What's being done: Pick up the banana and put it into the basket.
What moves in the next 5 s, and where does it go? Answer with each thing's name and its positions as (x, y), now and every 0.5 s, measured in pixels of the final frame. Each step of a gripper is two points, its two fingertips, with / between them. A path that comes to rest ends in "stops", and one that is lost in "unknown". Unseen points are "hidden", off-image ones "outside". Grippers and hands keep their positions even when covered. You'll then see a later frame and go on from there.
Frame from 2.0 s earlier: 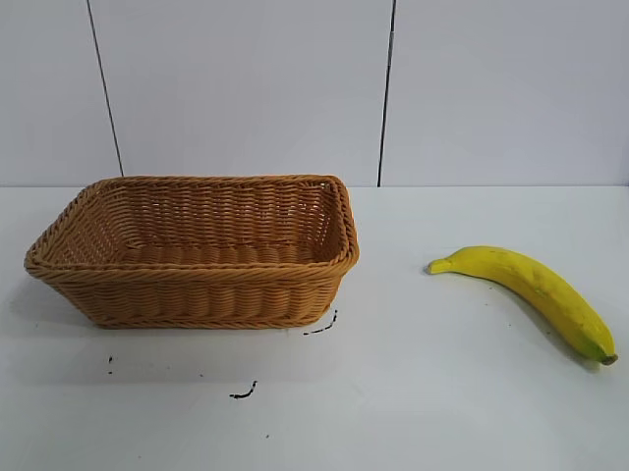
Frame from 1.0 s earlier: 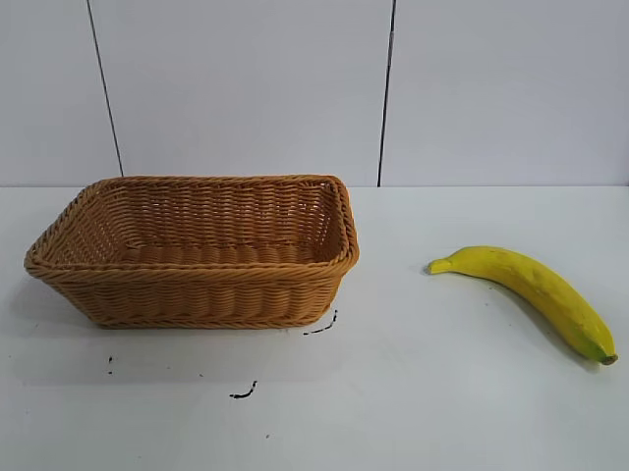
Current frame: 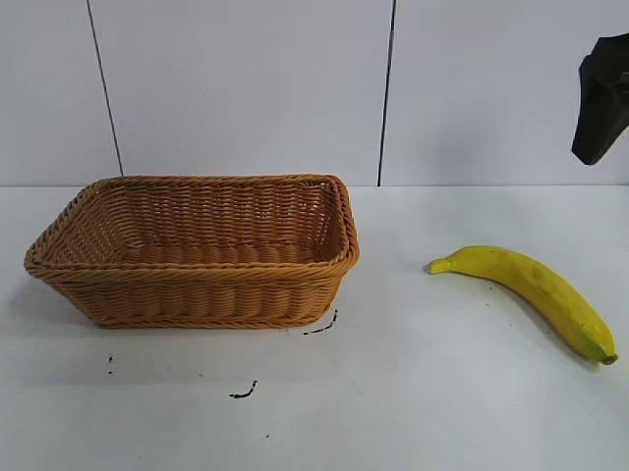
yellow banana: (537, 289) (537, 289) (537, 289) (537, 289) (537, 289) (544, 288) (554, 213) (556, 121) (472, 108) (311, 104) (228, 147)
black robot gripper: (588, 163)/(627, 142) (543, 216)/(619, 195) (516, 252)/(589, 231) (505, 302)/(575, 283) (507, 304)/(571, 287) (538, 298)/(572, 283) (550, 226)/(587, 210) (555, 135)/(596, 118) (469, 123)/(505, 102) (316, 124)/(345, 101) (236, 169)/(266, 147)

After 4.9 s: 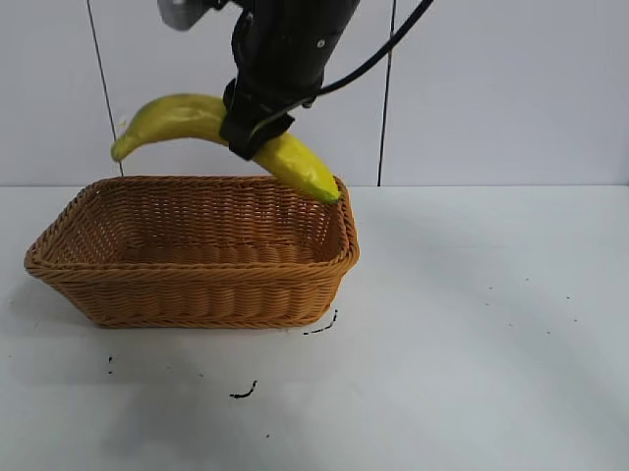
yellow banana: (232, 135) (216, 184) (214, 234) (218, 256) stops
black robot gripper: (242, 157)/(270, 134) (220, 205)/(253, 186) (208, 222)/(239, 206) (198, 174)/(267, 137) (297, 157)/(385, 143) (450, 149)/(542, 148) (520, 172)/(613, 171) outside outside outside outside

